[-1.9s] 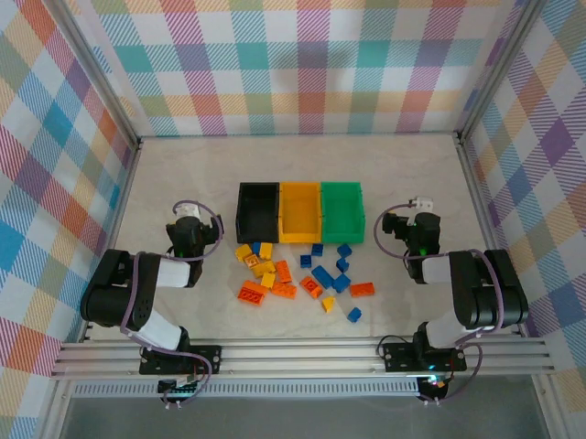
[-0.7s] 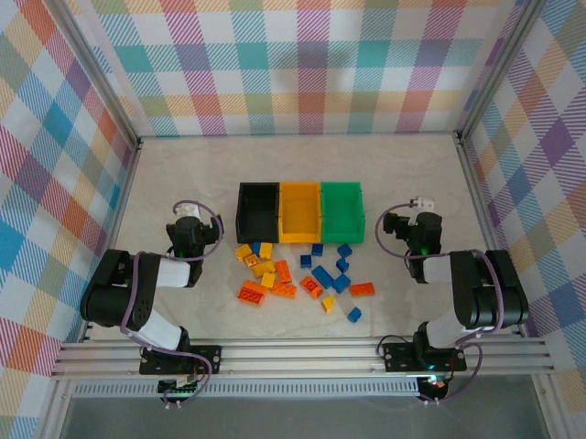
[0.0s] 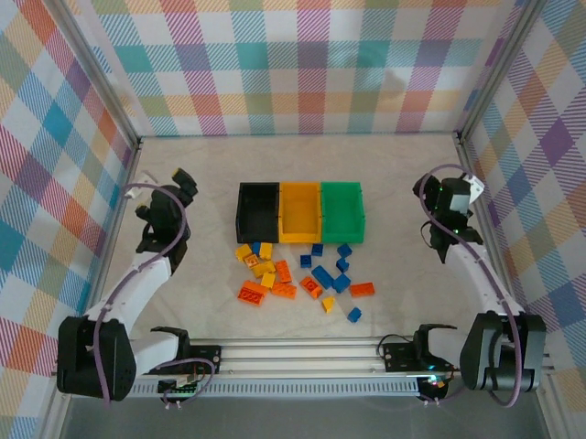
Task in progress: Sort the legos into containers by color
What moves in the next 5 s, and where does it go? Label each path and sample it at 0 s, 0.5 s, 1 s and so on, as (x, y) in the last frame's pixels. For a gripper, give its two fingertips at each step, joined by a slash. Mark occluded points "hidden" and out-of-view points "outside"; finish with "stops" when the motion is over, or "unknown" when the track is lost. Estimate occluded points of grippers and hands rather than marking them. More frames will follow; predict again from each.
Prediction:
small blue brick: (342, 265) (342, 265) (342, 265) (341, 266) hidden hidden (335, 216) stops
small yellow brick: (252, 261) (252, 261) (252, 261) (252, 261) (252, 261) (252, 261) (252, 261) hidden hidden hidden (264, 207)
robot's left gripper: (149, 197)/(174, 174) (179, 205)/(198, 182) (225, 237)/(252, 223) (223, 239)/(250, 226) (221, 241)/(249, 228) (218, 237)/(246, 224) (225, 250)/(251, 242) (241, 265)/(263, 261) (245, 263)/(257, 262) (249, 234)/(258, 232) (252, 202)/(263, 200)
robot's right gripper: (428, 181)/(452, 204) (369, 222)/(395, 235) (339, 263)/(358, 267) (332, 264)/(347, 264) (336, 260)/(344, 260) (334, 212)/(342, 212) (324, 200)/(343, 200) (329, 203)/(348, 204) (330, 200)/(349, 201) (334, 210)/(353, 212) (341, 229)/(360, 231)

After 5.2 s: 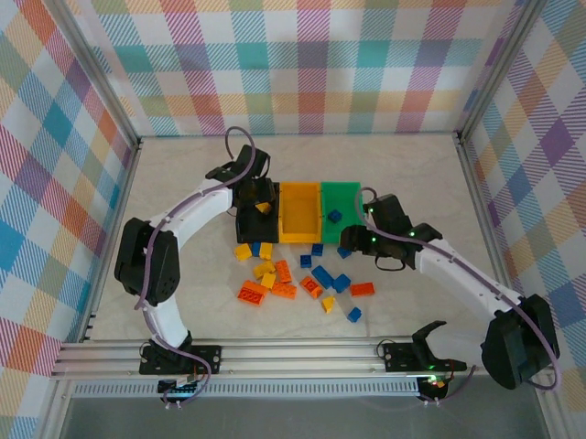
small blue brick: (341, 283) (341, 283) (341, 283) (341, 283) (339, 283) (337, 283) (337, 265) (339, 223) (335, 209) (341, 217) (346, 224)
robot's left gripper: (251, 197)/(267, 193) (252, 198)/(283, 192) (228, 238)/(260, 232) (219, 241)/(251, 233) (218, 242)/(249, 234) (215, 242)/(247, 234) (215, 243)/(248, 234) (214, 242)/(247, 234) (212, 249)/(244, 241) (227, 257)/(252, 252) (227, 252)/(244, 247)
robot's right gripper: (344, 240)/(363, 243) (346, 259)/(364, 263) (334, 272)/(352, 280) (336, 276)/(352, 289) (334, 278)/(347, 288) (334, 275)/(345, 284) (331, 276)/(339, 282) (334, 221)/(343, 226) (330, 203)/(343, 207) (327, 193)/(347, 199) (332, 196)/(351, 201)

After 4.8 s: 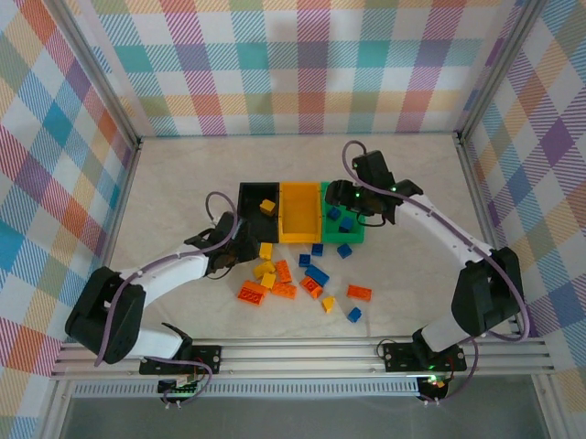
robot's left gripper: (230, 252)/(250, 247) (214, 259)/(231, 253) (218, 259)/(239, 253) (219, 253)/(232, 250) (245, 205)/(258, 201) (250, 199)/(275, 193) (255, 219)/(286, 214) (241, 237)/(271, 233) (237, 241)/(268, 237) (232, 244)/(264, 239) (224, 248)/(256, 244)
robot's right gripper: (330, 196)/(350, 202) (331, 195)/(350, 200) (331, 198)/(351, 204) (333, 202)/(352, 209) (336, 214)/(355, 221) (344, 229)/(363, 237) (348, 274)/(369, 283) (347, 287)/(373, 296) (345, 290)/(371, 297) (345, 289)/(365, 294) (304, 221)/(324, 223)

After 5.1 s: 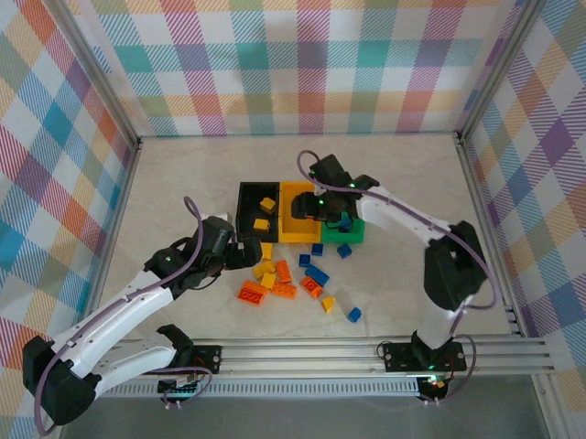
long orange brick: (250, 296) (250, 296) hidden hidden hidden hidden (299, 218) stops
robot's left gripper: (222, 251)/(255, 247) (223, 264)/(253, 261) (236, 292)/(267, 297) (238, 294)/(263, 299) (236, 291)/(257, 294) (279, 226)/(299, 227) (291, 205)/(319, 205) (267, 199)/(300, 197) (226, 234)/(260, 231) stops
robot's right gripper: (296, 213)/(315, 215) (284, 200)/(309, 202) (300, 211)/(324, 214) (308, 204)/(332, 209) (314, 206)/(338, 212) (333, 221)/(356, 229) (340, 230)/(364, 238) (311, 269)/(329, 268) (305, 297)/(321, 291) (306, 297)/(320, 290) (310, 291)/(320, 287)

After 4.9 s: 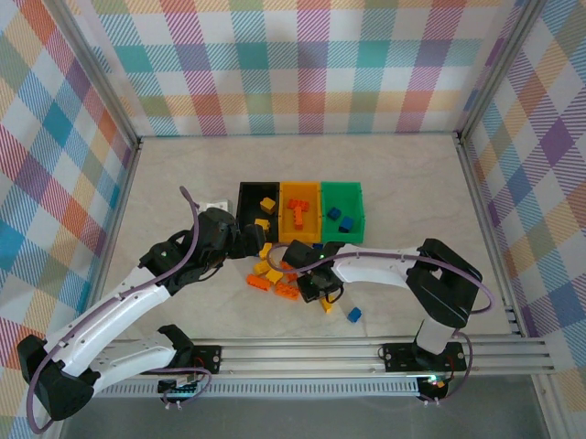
long orange brick: (299, 218) (299, 218) (299, 218) (300, 218) (307, 219) (311, 219) (311, 219) (311, 219) hidden (311, 219) (311, 219)
long orange brick: (258, 282) (258, 282) (258, 282) (258, 282) hidden hidden hidden hidden hidden (290, 220) (297, 220)
robot's left gripper: (223, 236)/(257, 232) (222, 237)/(256, 233) (217, 251)/(251, 247) (225, 266)/(257, 263) (238, 280)/(269, 281) (240, 278)/(266, 279) (233, 283)/(254, 284) (242, 281)/(248, 281) (276, 229)/(283, 229) (299, 211)/(310, 212) (296, 201)/(330, 204)
robot's right gripper: (309, 294)/(321, 288) (311, 290)/(318, 287) (295, 223)/(302, 222) (285, 204)/(304, 203) (297, 213)/(318, 213) (300, 217)/(320, 216) (299, 215)/(320, 214) (301, 218)/(322, 218) (320, 232)/(340, 234) (336, 248)/(358, 251) (339, 285)/(361, 288)

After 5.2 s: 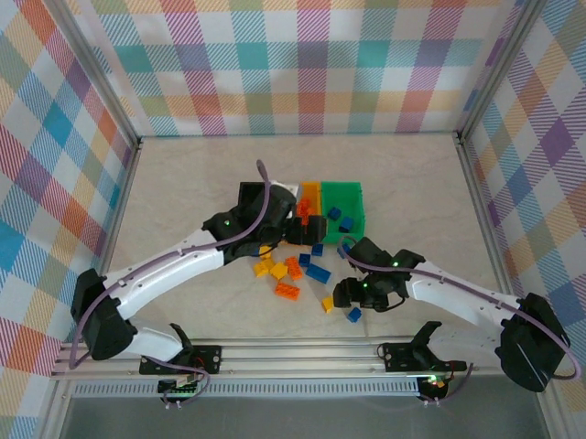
small blue brick: (354, 315) (354, 315) (353, 305) hidden (335, 224) stops
small yellow brick: (278, 271) (278, 271) (278, 271) (278, 271) (278, 271) hidden hidden (259, 290) hidden hidden hidden
long yellow brick: (264, 267) (264, 267) (264, 267) hidden hidden hidden hidden hidden hidden hidden (249, 277)
robot's left gripper: (287, 220)/(320, 224) (261, 244)/(294, 246) (252, 249)/(285, 251) (237, 256)/(271, 255) (233, 262)/(267, 261) (263, 266)/(285, 270) (268, 264)/(283, 267) (247, 279)/(265, 283) (240, 291)/(261, 295) (246, 295)/(256, 297) (253, 245)/(263, 245)
robot's right gripper: (339, 303)/(361, 305) (343, 316)/(361, 318) (347, 307)/(357, 308) (336, 213)/(345, 215) (328, 198)/(348, 203) (334, 205)/(355, 210) (335, 206)/(356, 212) (335, 205)/(356, 212) (335, 205)/(356, 212) (336, 205)/(356, 212) (338, 209)/(358, 216)

